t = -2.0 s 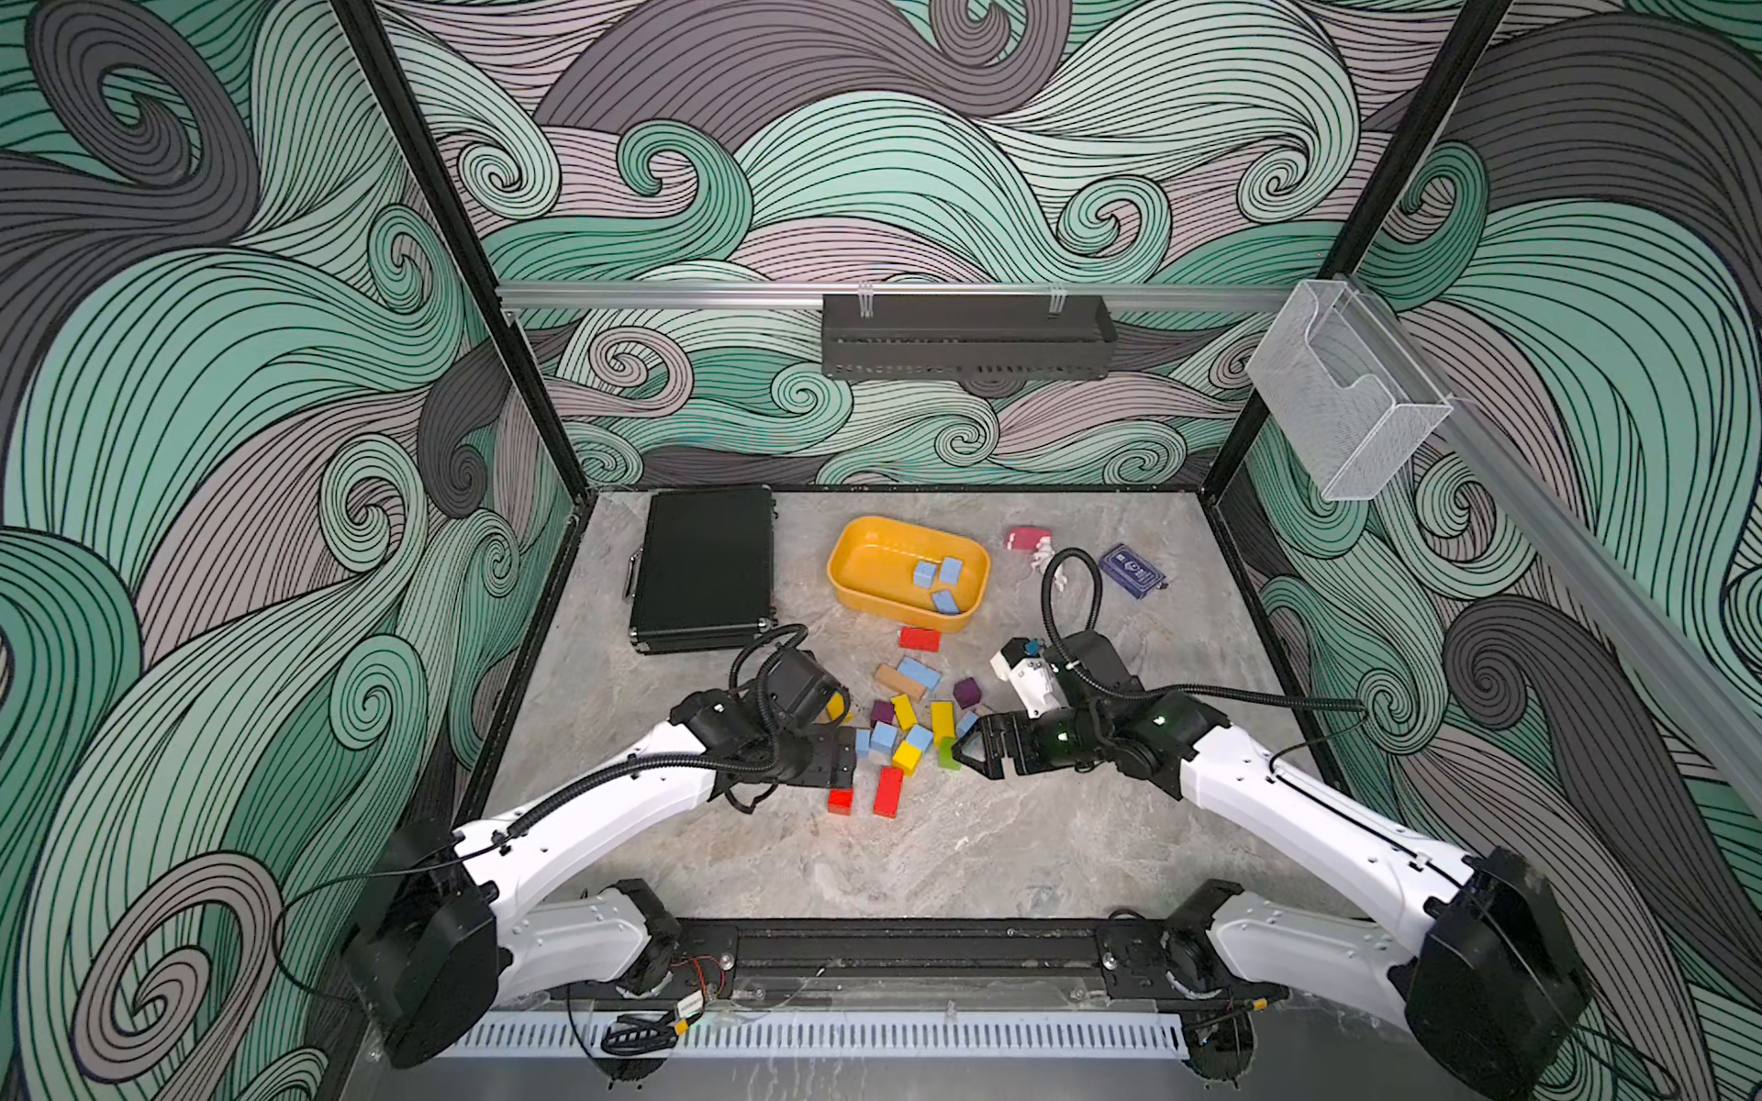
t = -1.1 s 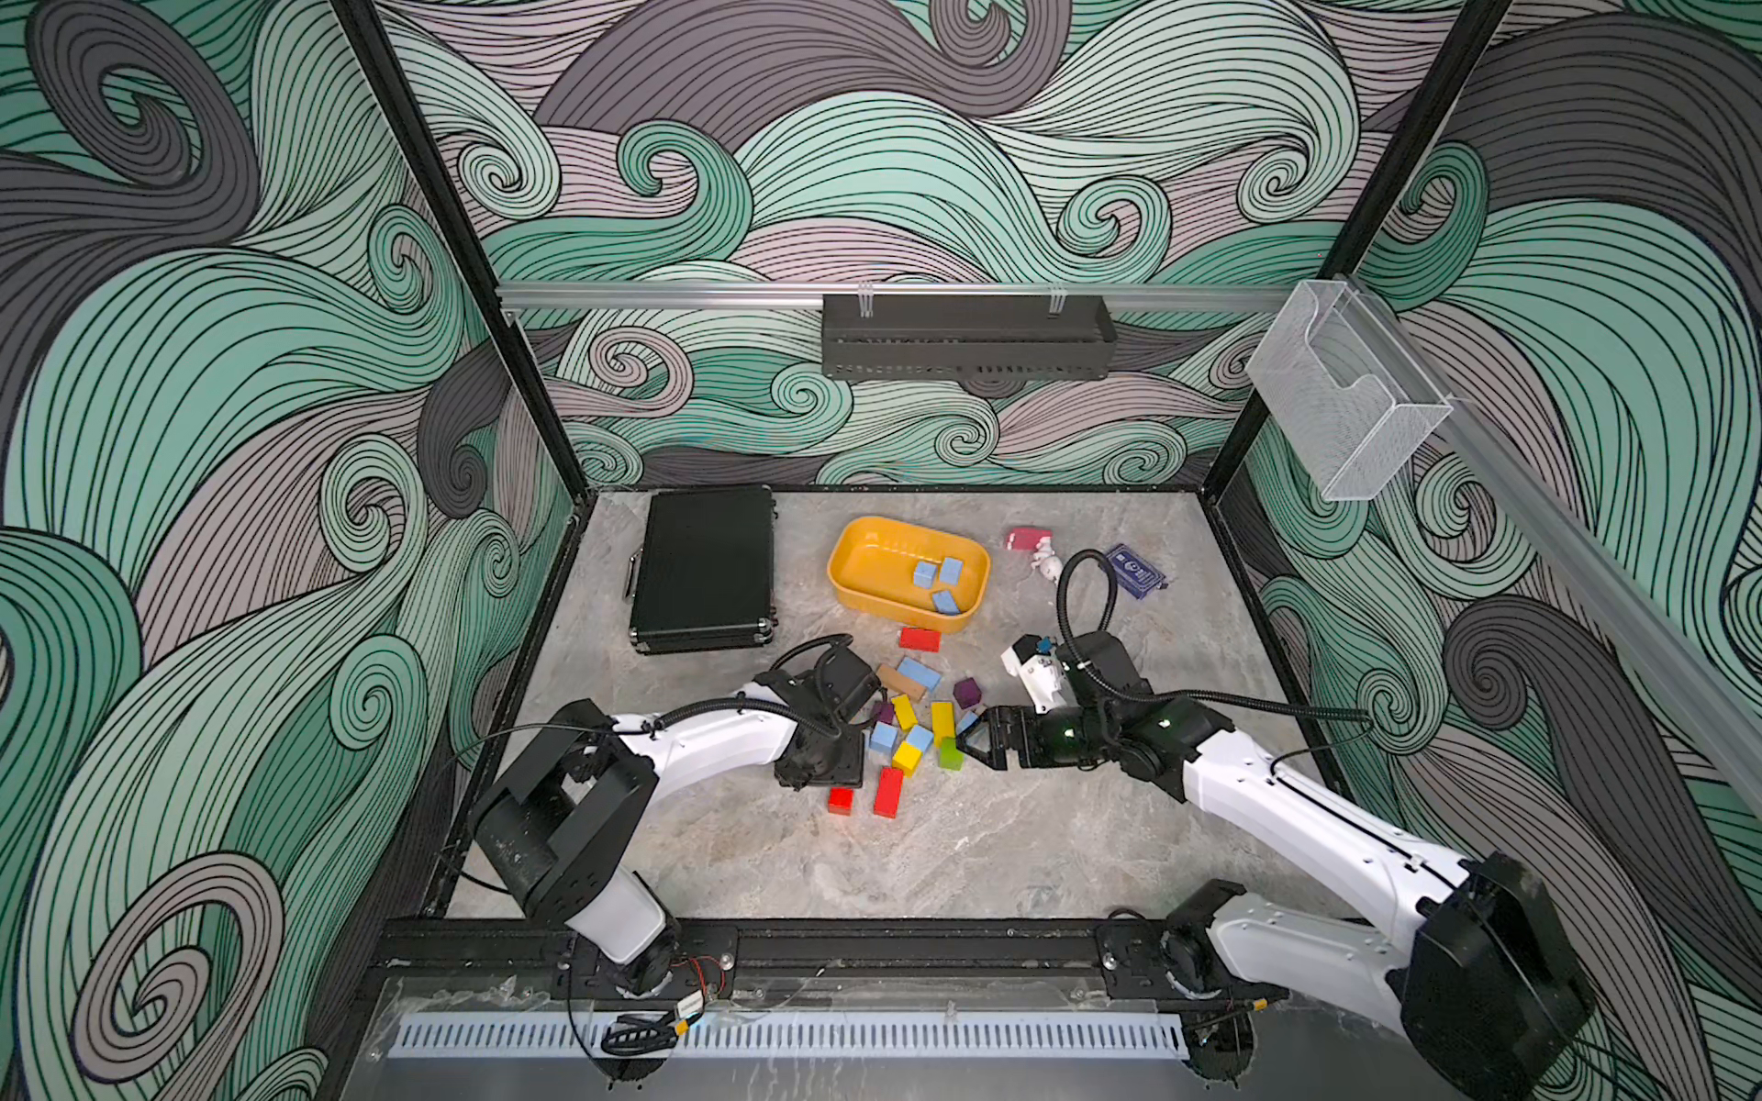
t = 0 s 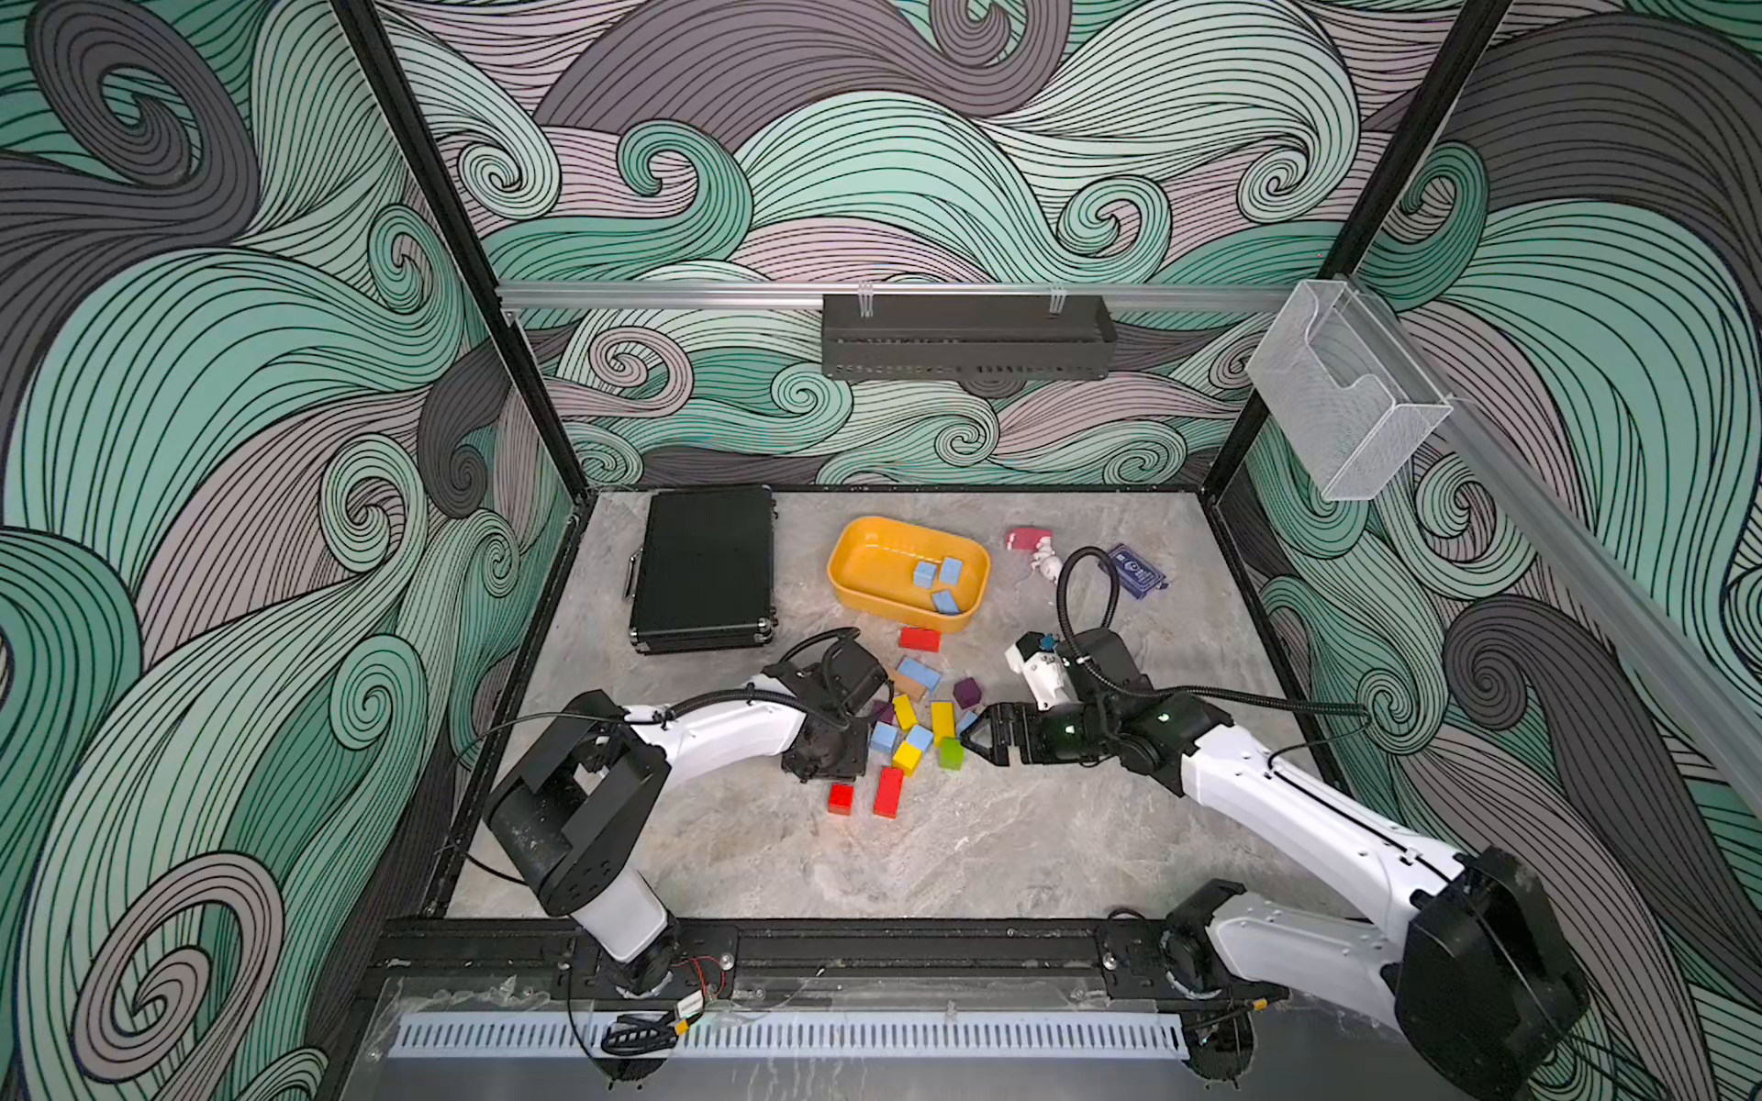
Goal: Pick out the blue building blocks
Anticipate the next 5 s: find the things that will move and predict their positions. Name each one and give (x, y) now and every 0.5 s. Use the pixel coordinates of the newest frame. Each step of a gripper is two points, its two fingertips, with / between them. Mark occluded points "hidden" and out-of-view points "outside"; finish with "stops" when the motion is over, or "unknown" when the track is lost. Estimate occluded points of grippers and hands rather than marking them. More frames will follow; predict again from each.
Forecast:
robot's left gripper: (828, 767)/(849, 768) (828, 731)/(849, 732) (844, 642)/(866, 645) (855, 602)/(876, 606) (857, 565)/(877, 568) (862, 557)/(880, 559) (868, 567)/(886, 569) (870, 579)/(887, 581) (865, 583)/(892, 586) (856, 572)/(901, 574) (837, 551)/(896, 554)
robot's right gripper: (962, 739)/(1013, 739) (954, 709)/(1002, 709) (959, 661)/(1006, 662) (965, 616)/(1016, 618) (975, 575)/(1027, 584) (965, 569)/(1016, 582) (958, 564)/(1010, 576) (958, 563)/(1010, 573) (957, 565)/(1009, 576) (960, 570)/(1012, 580) (972, 567)/(1026, 575)

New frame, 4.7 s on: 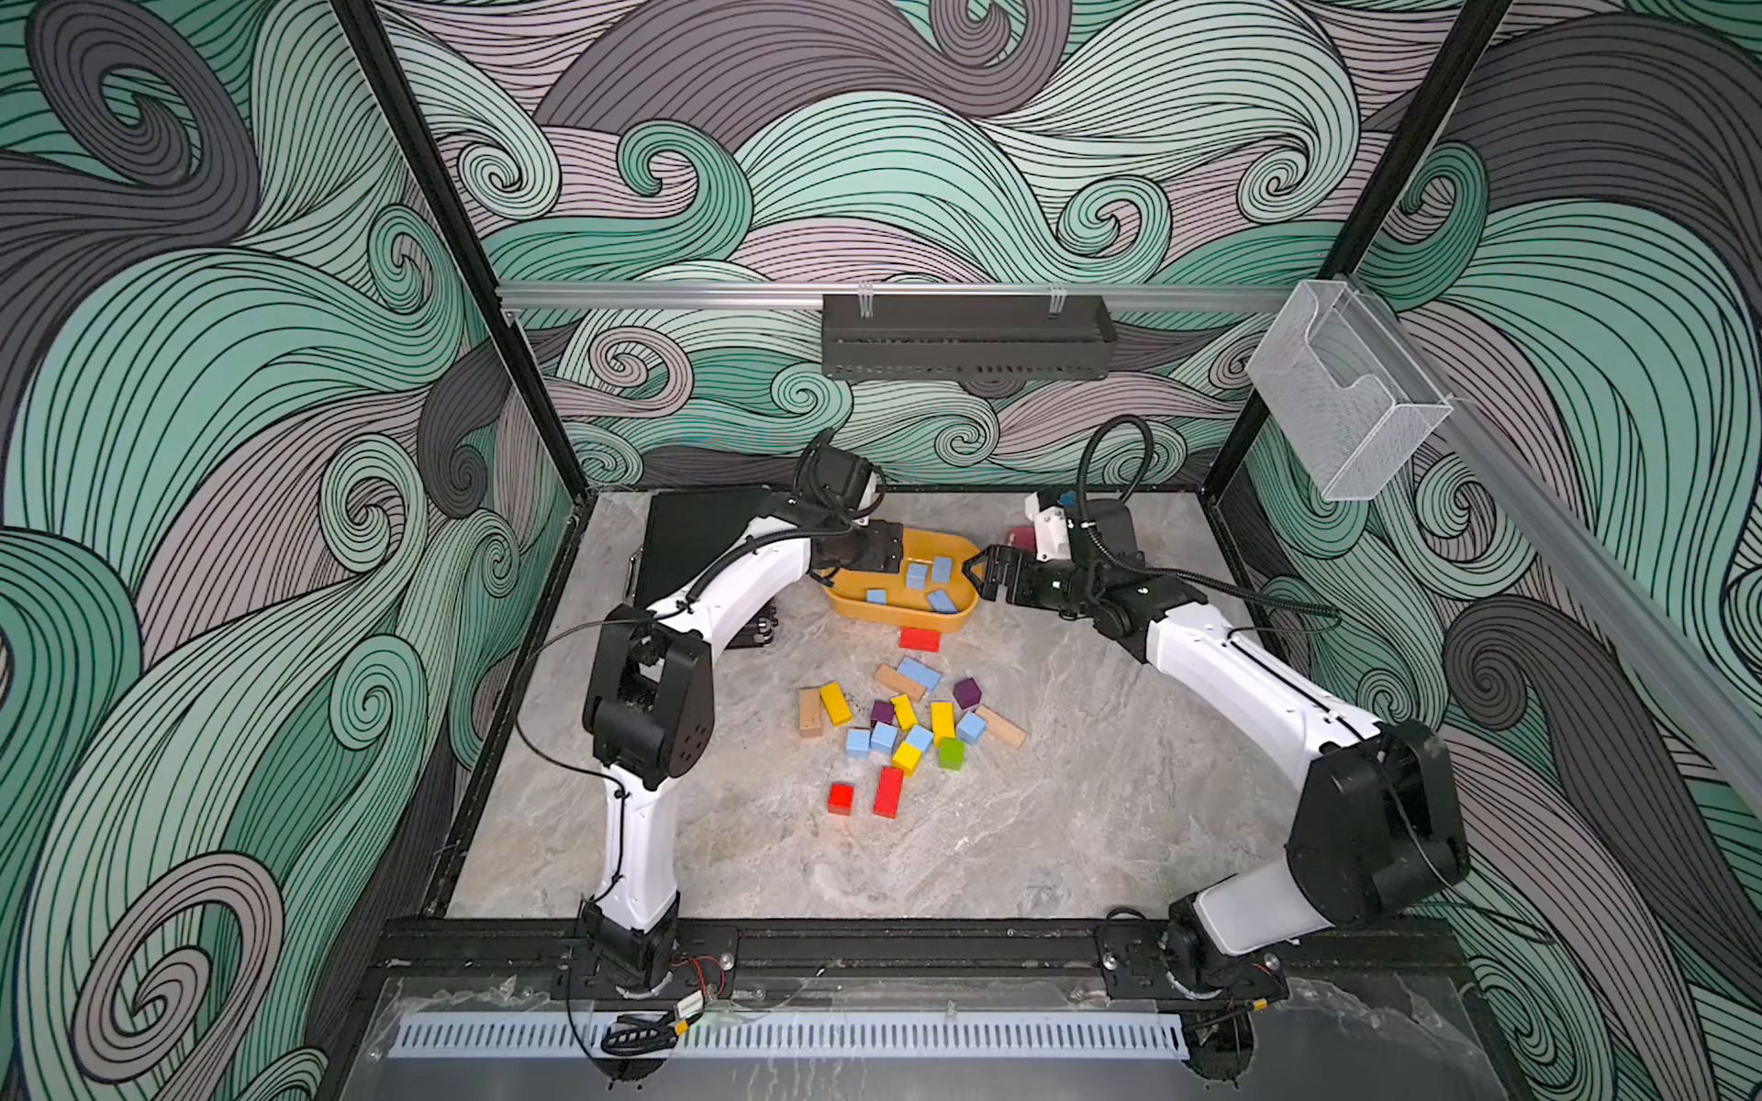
robot's left gripper: (850, 552)/(902, 554) (819, 564)/(884, 568) (799, 620)/(868, 629) (803, 688)/(871, 700) (816, 728)/(875, 736) (823, 747)/(873, 754) (836, 744)/(872, 749) (842, 750)/(864, 753) (840, 745)/(860, 747) (833, 707)/(854, 710) (837, 642)/(858, 648)
robot's right gripper: (965, 567)/(1018, 576) (974, 573)/(1030, 578) (977, 631)/(1036, 626) (974, 680)/(1033, 674) (974, 692)/(1034, 688) (964, 697)/(1020, 694) (961, 696)/(1016, 693) (960, 695)/(1015, 692) (959, 697)/(1013, 692) (959, 678)/(1012, 668) (964, 652)/(1018, 646)

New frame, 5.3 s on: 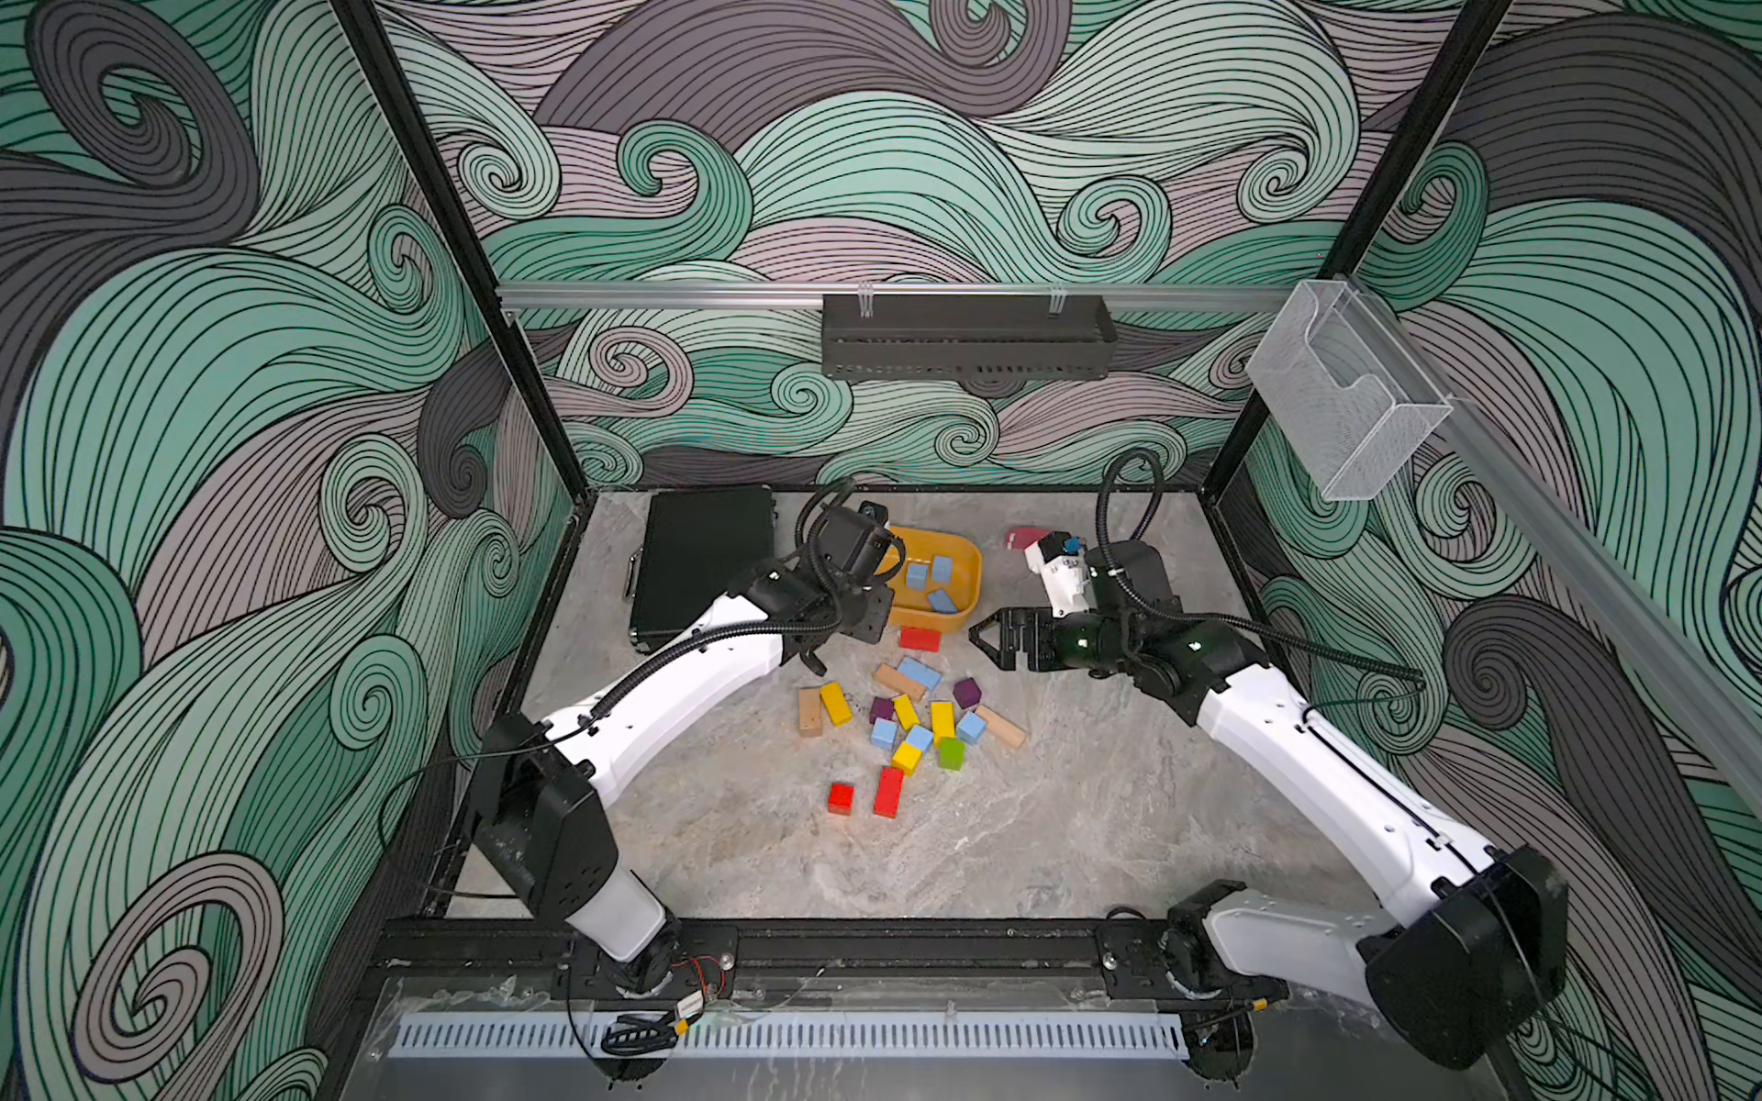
robot's left gripper: (852, 595)/(873, 602) (862, 560)/(882, 565) (863, 554)/(881, 557) (870, 564)/(886, 567) (870, 572)/(887, 575) (871, 575)/(890, 578) (867, 571)/(907, 573) (860, 528)/(908, 529) (844, 545)/(897, 551) (815, 580)/(871, 591) (802, 630)/(860, 646)
robot's right gripper: (971, 634)/(1026, 632) (972, 613)/(1027, 617) (960, 598)/(1014, 605) (952, 590)/(1005, 598) (951, 590)/(1004, 599) (951, 590)/(1003, 598) (954, 585)/(1006, 593) (971, 583)/(1025, 588) (995, 604)/(1050, 605) (1006, 652)/(1061, 651) (997, 672)/(1049, 672)

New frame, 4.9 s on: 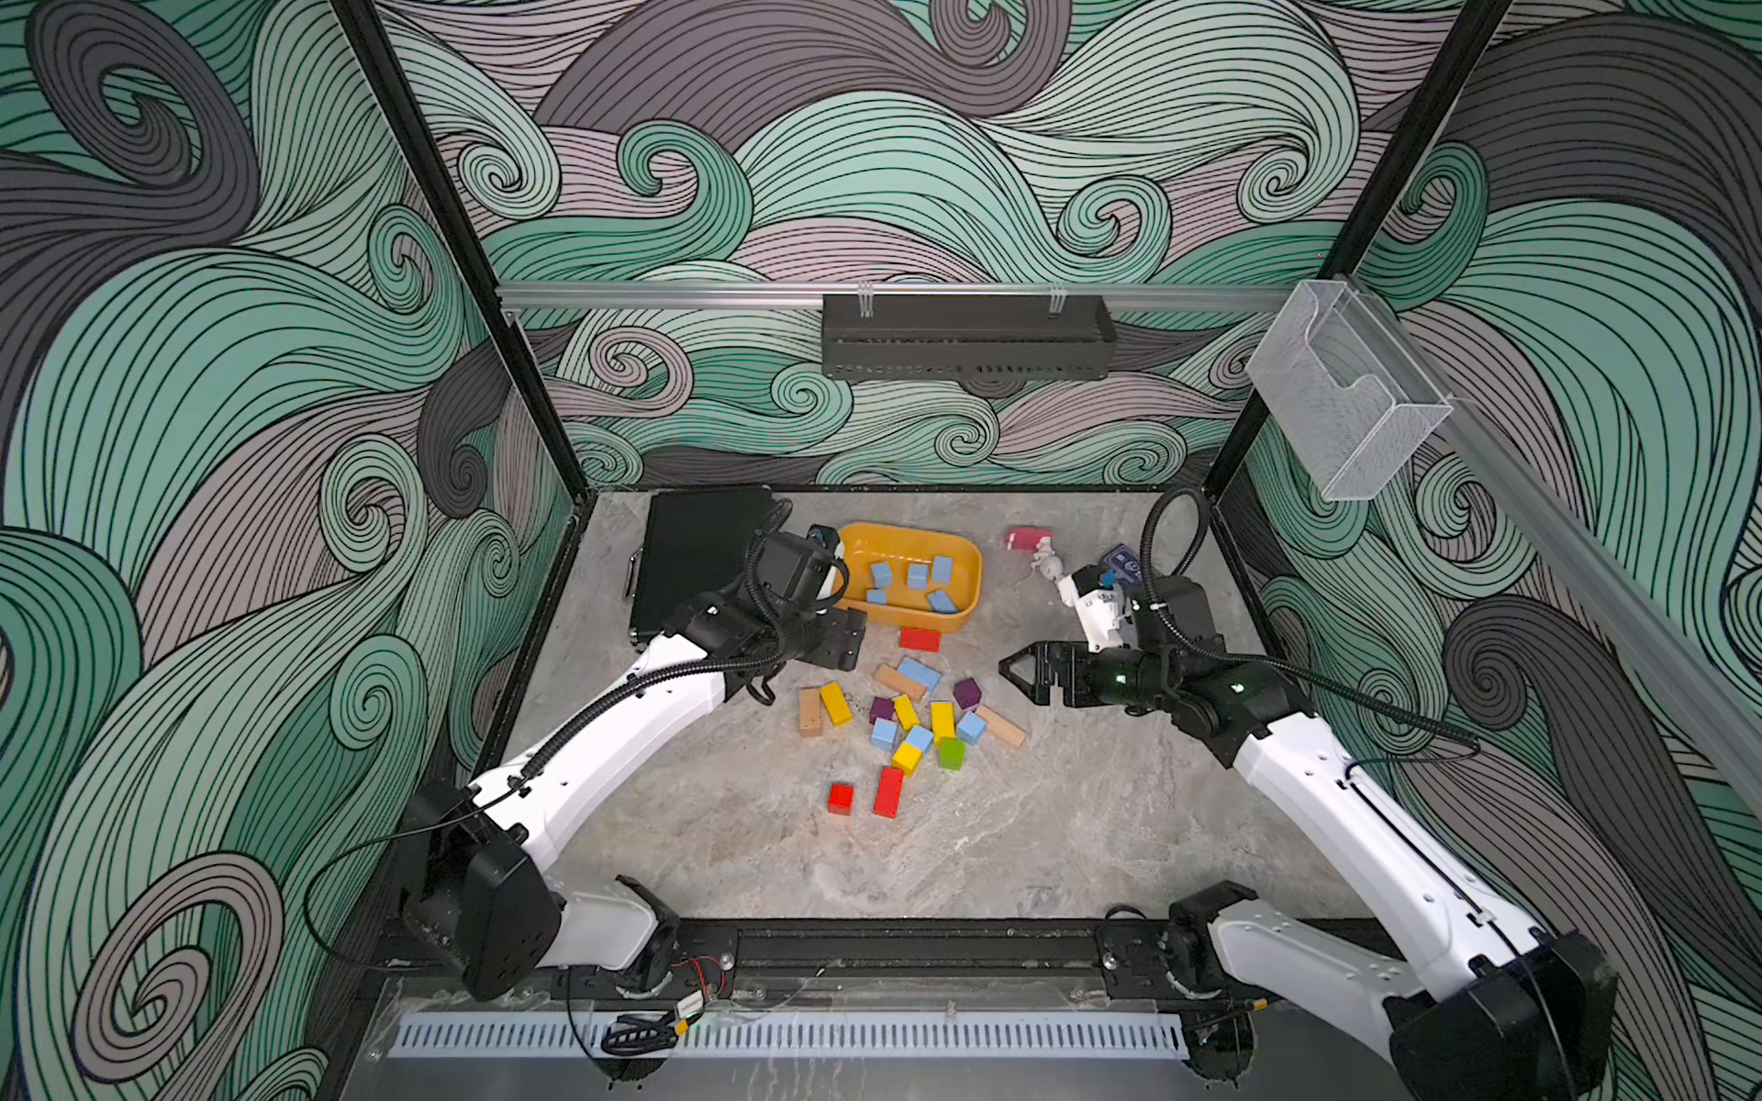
robot's left gripper: (803, 618)/(860, 632) (802, 665)/(865, 683) (812, 691)/(874, 706) (823, 707)/(881, 722) (851, 707)/(901, 721) (859, 716)/(898, 727) (862, 726)/(890, 734) (866, 732)/(885, 737) (857, 718)/(876, 724) (870, 642)/(891, 649) (870, 594)/(891, 601)
robot's right gripper: (1000, 667)/(1053, 666) (990, 684)/(1041, 687) (985, 683)/(1036, 686) (982, 684)/(1033, 688) (981, 684)/(1032, 687) (981, 684)/(1031, 688) (981, 684)/(1031, 688) (983, 681)/(1033, 684) (986, 677)/(1037, 679) (988, 645)/(1040, 643) (983, 611)/(1035, 611)

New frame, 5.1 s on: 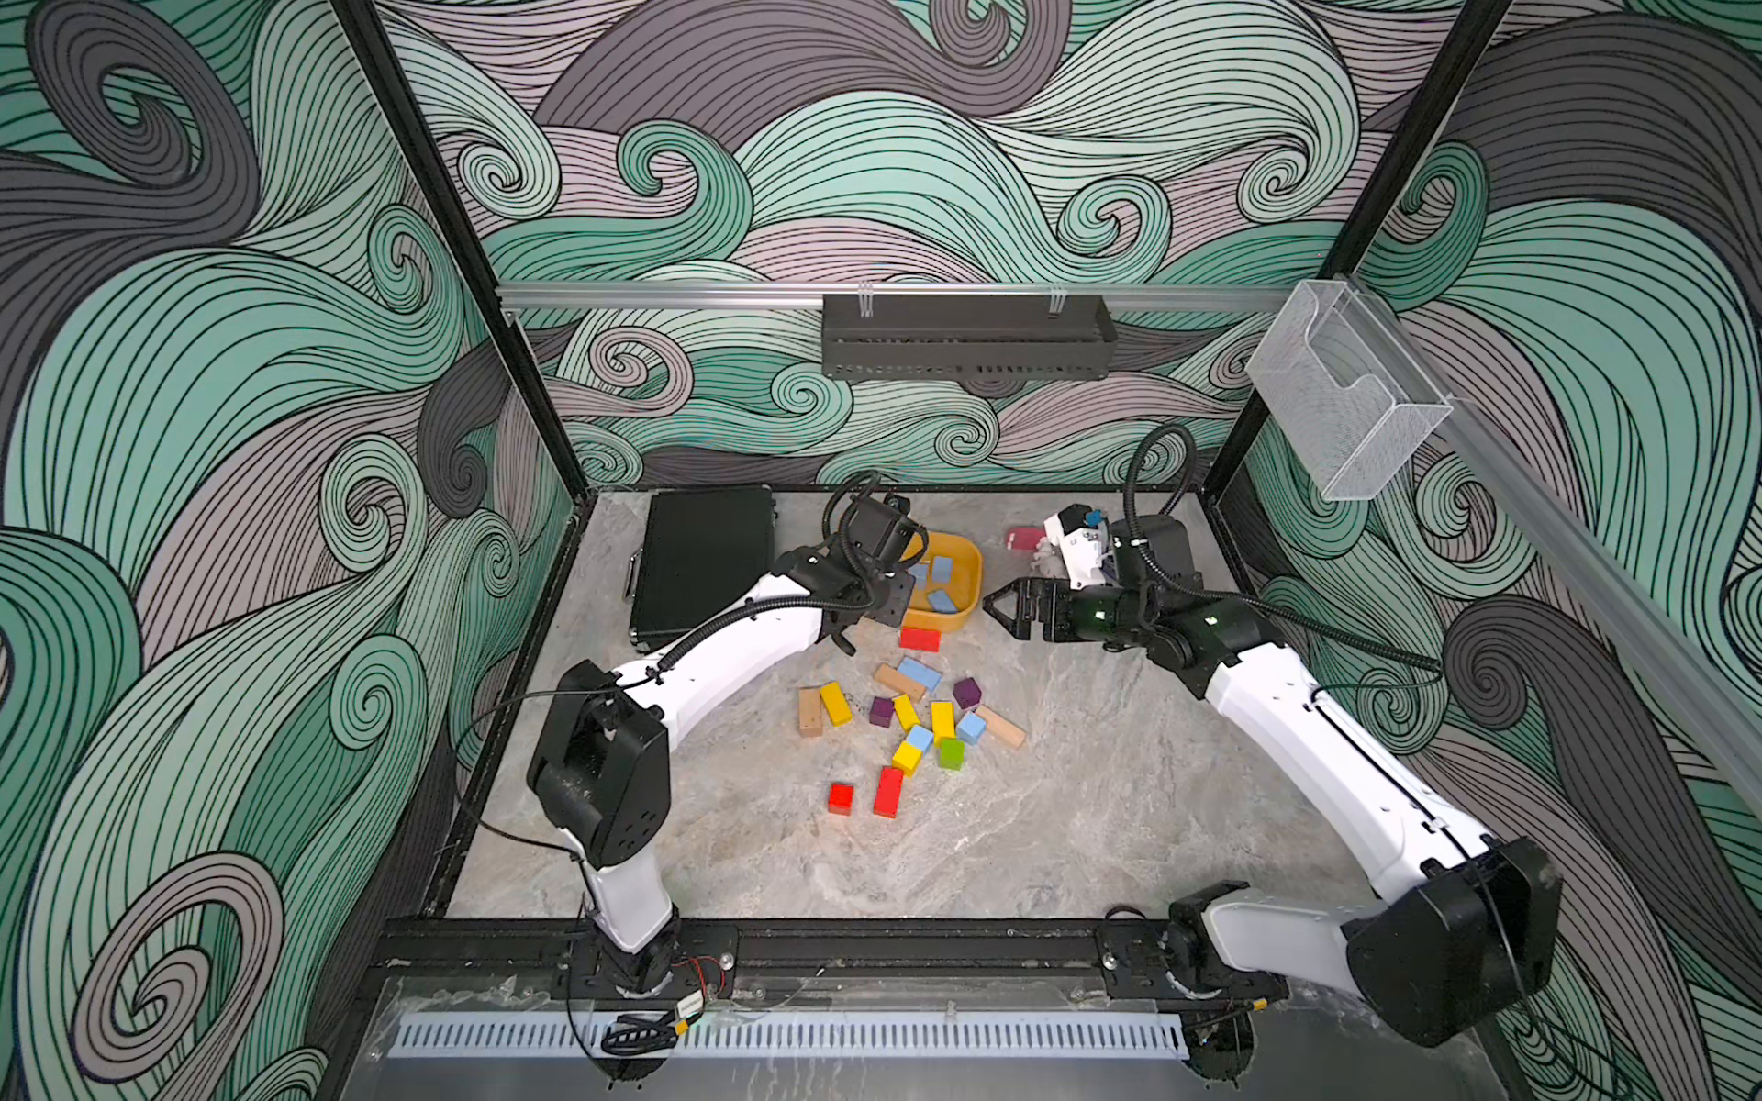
robot's left gripper: (872, 581)/(892, 588) (873, 552)/(892, 558) (858, 545)/(876, 550) (854, 562)/(872, 567) (853, 565)/(870, 569) (846, 572)/(876, 579) (841, 551)/(883, 559) (835, 572)/(888, 588) (826, 633)/(876, 662) (822, 670)/(875, 707) (822, 686)/(874, 725)
robot's right gripper: (985, 603)/(1038, 605) (988, 594)/(1042, 599) (980, 595)/(1034, 601) (974, 594)/(1027, 601) (974, 596)/(1026, 603) (980, 596)/(1033, 601) (987, 612)/(1043, 610) (989, 671)/(1043, 658) (990, 725)/(1035, 708) (986, 739)/(1028, 722) (969, 733)/(1006, 716)

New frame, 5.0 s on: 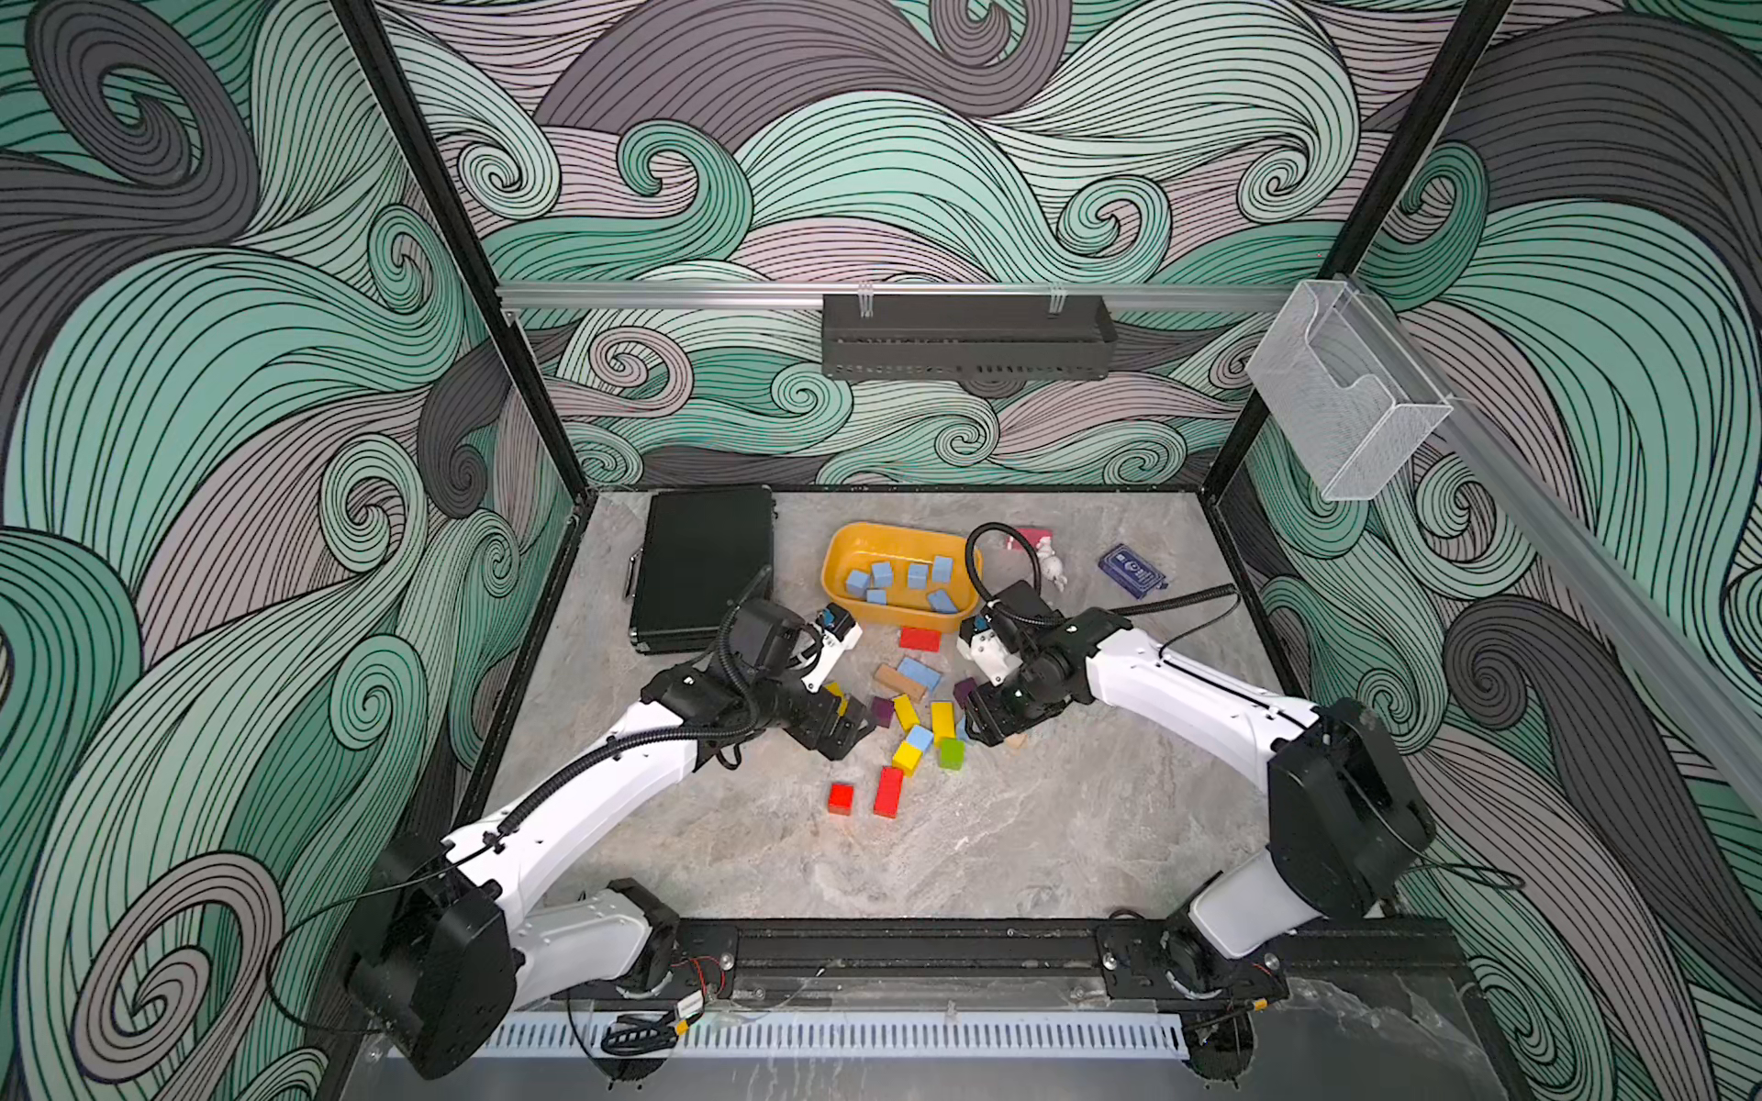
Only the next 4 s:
light blue cube: (969, 727) hidden hidden hidden hidden hidden (955, 667) (944, 636) hidden
robot's left gripper: (822, 686)/(874, 725) (825, 701)/(874, 746) (827, 696)/(874, 745) (823, 691)/(871, 741) (816, 685)/(866, 735) (810, 676)/(862, 726) (802, 619)/(861, 668) (805, 592)/(865, 639) (802, 575)/(861, 611)
robot's right gripper: (969, 733)/(1006, 716) (963, 736)/(995, 717) (958, 729)/(986, 712) (957, 729)/(979, 715) (962, 728)/(979, 718) (965, 709)/(982, 699) (953, 650)/(971, 641) (919, 600)/(937, 592) (930, 571)/(948, 566)

